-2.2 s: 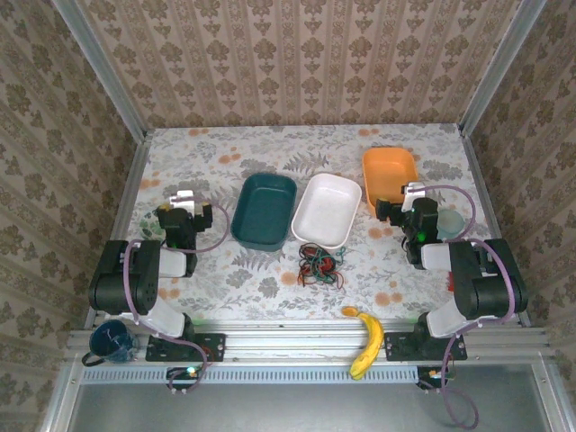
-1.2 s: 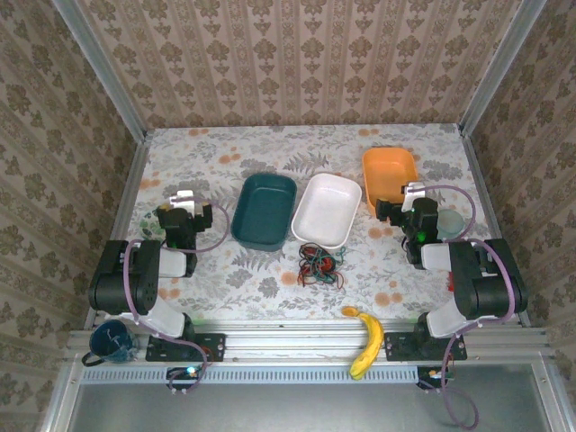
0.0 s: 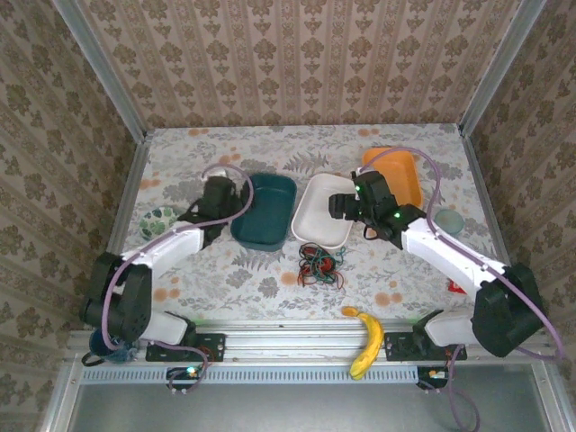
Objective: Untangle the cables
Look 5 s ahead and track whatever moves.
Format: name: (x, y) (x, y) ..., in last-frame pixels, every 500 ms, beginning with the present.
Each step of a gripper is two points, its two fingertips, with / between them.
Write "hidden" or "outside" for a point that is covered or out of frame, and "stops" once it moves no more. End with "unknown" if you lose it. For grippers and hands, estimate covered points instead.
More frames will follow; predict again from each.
teal plastic tray: (264, 212) (264, 212) (268, 208) (272, 199) (274, 188) (277, 177) stops
white plastic tray: (326, 211) (320, 211) (324, 192) (330, 178) (332, 177) stops
red and green cable bundle: (320, 266) (320, 268) (320, 268) (320, 268) (320, 268) (320, 268) (318, 269) (320, 263) (324, 251) (326, 241) (324, 241)
black cable: (317, 261) (317, 262) (317, 263) (317, 263) (317, 263) (317, 263) (316, 261) (319, 254) (327, 241) (340, 230) (344, 233)
short black cable: (319, 264) (319, 265) (319, 266) (319, 266) (319, 266) (319, 266) (318, 266) (319, 260) (323, 249) (326, 237) (324, 236)
black cable: (319, 266) (319, 267) (319, 267) (319, 267) (319, 267) (319, 267) (318, 268) (319, 262) (322, 250) (323, 240) (322, 240)
robot's left gripper: (214, 200)/(244, 193) (213, 230)/(243, 220) (227, 229)/(245, 223) (249, 200)/(251, 200) (244, 180)/(269, 177) (258, 227)/(283, 232) (275, 241)/(298, 252) (296, 247)/(313, 259) (311, 246)/(316, 249) (311, 239)/(312, 239) (305, 240)/(306, 241)
robot's right gripper: (337, 201)/(364, 201) (339, 229)/(349, 230) (346, 211)/(348, 211) (342, 185)/(357, 187) (309, 236)/(323, 230) (311, 251)/(324, 242) (310, 249)/(314, 247) (315, 229)/(316, 229) (332, 213)/(333, 213) (398, 196)/(398, 197) (420, 205)/(420, 206)

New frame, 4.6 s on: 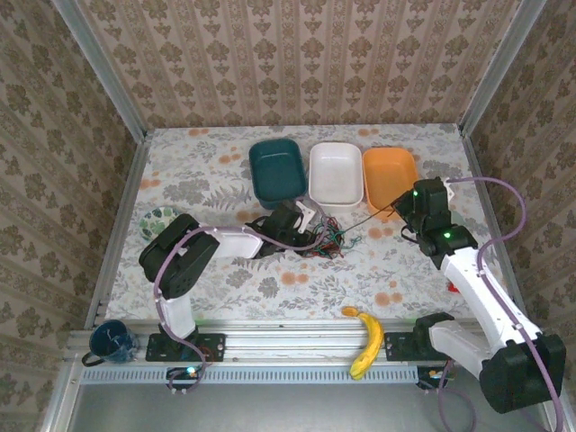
red and green cable bundle: (326, 239) (324, 241) (321, 245) (321, 245) (324, 242) (327, 240) (329, 239) (329, 237) (316, 233) (299, 226) (295, 225)
black cable: (343, 229) (344, 234) (340, 248) (345, 254) (346, 247) (351, 237) (356, 226) (372, 217) (396, 207) (407, 188) (415, 167)
short black cable: (326, 235) (323, 237) (320, 240) (320, 240) (323, 237) (326, 235) (329, 233) (333, 230) (322, 227) (305, 220) (301, 218)
black cable: (323, 238) (321, 240) (318, 244) (318, 244) (321, 241) (323, 240) (326, 239) (326, 237) (313, 232) (296, 226) (291, 225)
robot's left gripper: (311, 238)/(312, 239) (304, 242)/(305, 243) (302, 243)/(303, 244) (303, 243)/(304, 244) (305, 239)/(306, 240) (323, 231)/(324, 231) (308, 239)/(310, 241) (306, 237)/(308, 238) (286, 237)/(287, 237) (264, 234)/(271, 233) (254, 234)/(272, 230)
robot's right gripper: (406, 197)/(406, 198) (417, 206)/(419, 209) (344, 215)/(363, 216) (322, 231)/(335, 230) (352, 214)/(353, 214) (396, 209)/(396, 209) (415, 211)/(415, 211) (445, 212)/(445, 213) (473, 202)/(473, 202) (499, 175)/(499, 176) (516, 153)/(516, 154)

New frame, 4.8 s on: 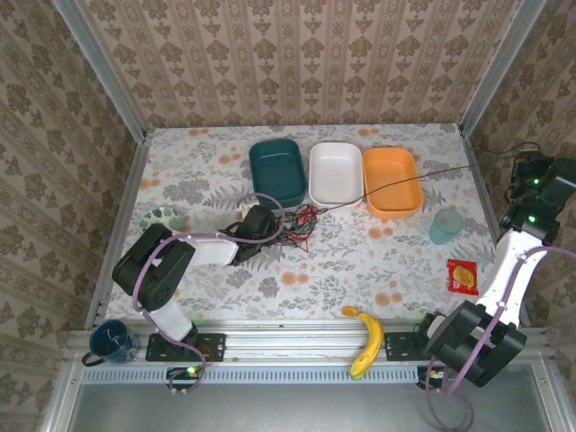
black cable: (426, 175) (399, 155) (397, 142) (431, 136) (461, 128) (492, 120) (443, 117) (369, 144) (350, 187) (351, 194) (350, 195)
robot's right gripper: (528, 153)/(527, 154) (447, 137)/(448, 137) (465, 73)/(466, 73) (510, 85)/(510, 86) outside outside (502, 2)/(502, 2) (393, 27)/(394, 27) (351, 124)/(352, 124) (350, 146)/(350, 146) (341, 161)/(352, 166)

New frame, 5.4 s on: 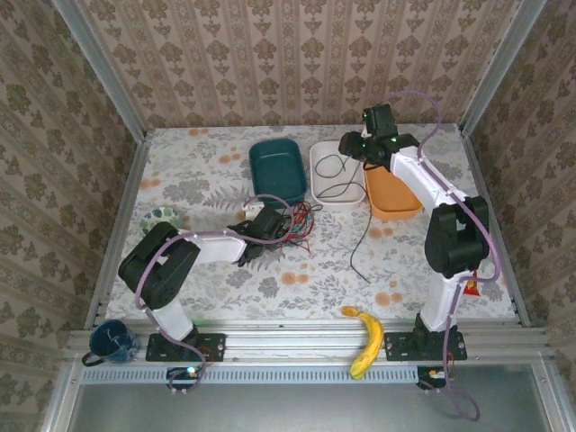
black cable: (349, 195) (349, 196) (349, 196) (351, 198) (352, 200) (352, 200) (346, 190) (337, 175) (334, 171) stops
robot's right gripper: (345, 147)/(359, 152) (350, 180)/(363, 184) (359, 217)/(372, 222) (357, 227)/(368, 231) (363, 227)/(374, 231) (368, 236)/(372, 237) (369, 230)/(370, 231) (351, 173)/(352, 173) (344, 157)/(345, 157) (344, 162)/(345, 162) (337, 167)/(345, 170)

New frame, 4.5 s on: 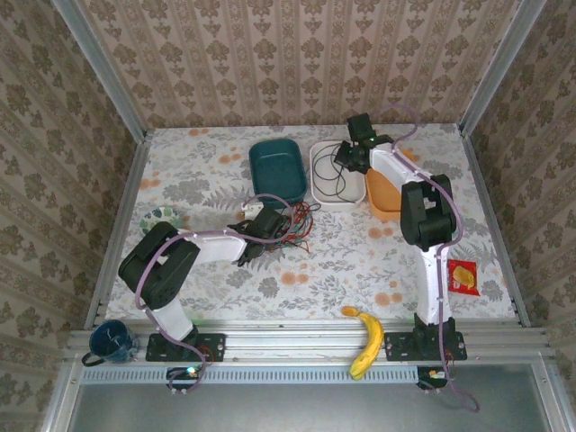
short black cable: (301, 215) (301, 215) (296, 220) (296, 220) (299, 217) (302, 214) (322, 186) (374, 139) (358, 146) (347, 162) (342, 170)
robot's right gripper: (344, 162)/(345, 163) (337, 167)/(345, 170) (346, 150)/(359, 155) (302, 221)/(314, 221) (299, 216)/(310, 219) (305, 211)/(306, 211) (343, 157)/(343, 157) (409, 108)/(409, 108) (374, 115)/(375, 115) (347, 172)/(347, 172) (340, 163)/(354, 168)

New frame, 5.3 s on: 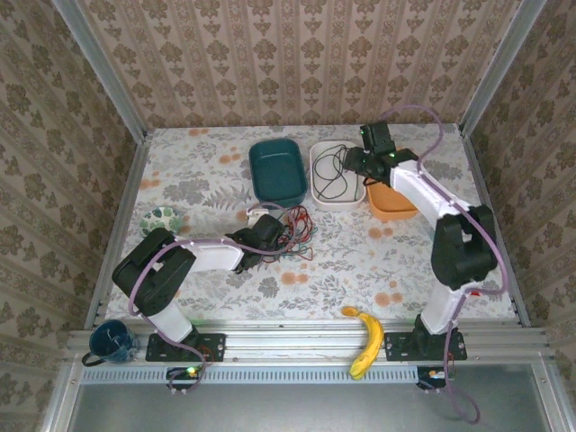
red and green cable bundle: (293, 233) (293, 233) (293, 233) (293, 233) (293, 233) (294, 233) (295, 233) (295, 233) (300, 234) (307, 236) (311, 235)
black cable: (291, 229) (291, 229) (291, 229) (291, 229) (291, 229) (292, 227) (294, 225) (296, 222) (313, 209) (342, 194) (365, 188)
robot's left gripper: (250, 237)/(269, 238) (250, 237)/(269, 238) (250, 237)/(269, 238) (250, 237)/(269, 238) (250, 237)/(269, 238) (250, 237)/(269, 238) (250, 237)/(269, 238) (251, 236)/(270, 238) (258, 236)/(277, 238) (265, 235)/(285, 237) (270, 232)/(289, 235)
robot's right gripper: (351, 161)/(366, 166) (309, 225)/(320, 225) (303, 227)/(310, 227) (302, 228)/(309, 229) (303, 228)/(309, 229) (305, 229)/(311, 230) (307, 227)/(309, 228) (311, 215)/(312, 215) (328, 201)/(329, 201) (374, 172)/(374, 172) (416, 164)/(417, 164)

